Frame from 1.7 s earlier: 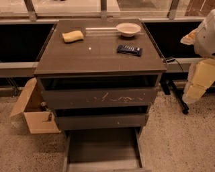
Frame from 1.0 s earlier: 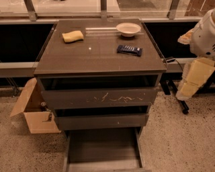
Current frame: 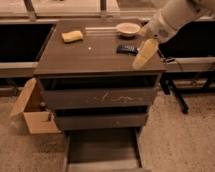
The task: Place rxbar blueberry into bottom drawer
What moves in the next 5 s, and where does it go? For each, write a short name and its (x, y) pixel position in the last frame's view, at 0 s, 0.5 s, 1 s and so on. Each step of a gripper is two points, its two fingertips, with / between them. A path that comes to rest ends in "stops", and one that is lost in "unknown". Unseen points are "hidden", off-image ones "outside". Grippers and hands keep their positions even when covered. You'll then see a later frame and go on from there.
dark blue RXBAR snack bar: (129, 50) (129, 50) (129, 50) (129, 50) (129, 50) (129, 50) (129, 50) (129, 50) (128, 51) (127, 38) (126, 33)
robot gripper with yellow fingers: (136, 67)/(139, 32) (131, 66)/(136, 35) (131, 65)/(139, 37) (132, 62)/(142, 37) (130, 58)/(141, 37) (127, 57)/(139, 38) (125, 56)/(135, 41) (125, 54)/(132, 44) (126, 52)/(129, 45) (125, 41)/(128, 32) (125, 36)/(128, 26)

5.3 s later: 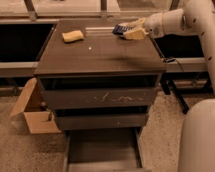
dark blue RXBAR snack bar: (126, 32) (125, 36) (125, 47) (124, 58) (120, 62) (117, 74) (114, 101) (114, 104) (114, 117) (113, 137) (110, 152)
robot gripper with yellow fingers: (124, 35)/(127, 25) (124, 40)/(125, 29) (124, 52)/(124, 40) (123, 63)/(122, 50) (120, 68)/(118, 54) (117, 80)/(115, 65) (114, 107)/(112, 92) (114, 109)/(112, 94) (114, 123)/(113, 109) (112, 142)/(111, 129) (110, 156)/(109, 144)

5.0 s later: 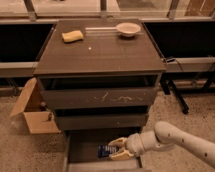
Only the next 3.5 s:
dark blue RXBAR snack bar: (110, 152) (110, 154) (113, 154) (117, 153) (118, 153) (119, 151) (122, 159) (122, 158)
robot gripper with yellow fingers: (110, 156)/(109, 144) (109, 159)/(109, 147) (113, 158)/(113, 147) (117, 157)/(117, 148) (118, 156)/(118, 147) (118, 154)/(118, 145) (119, 157)/(119, 140) (124, 160)/(125, 137)

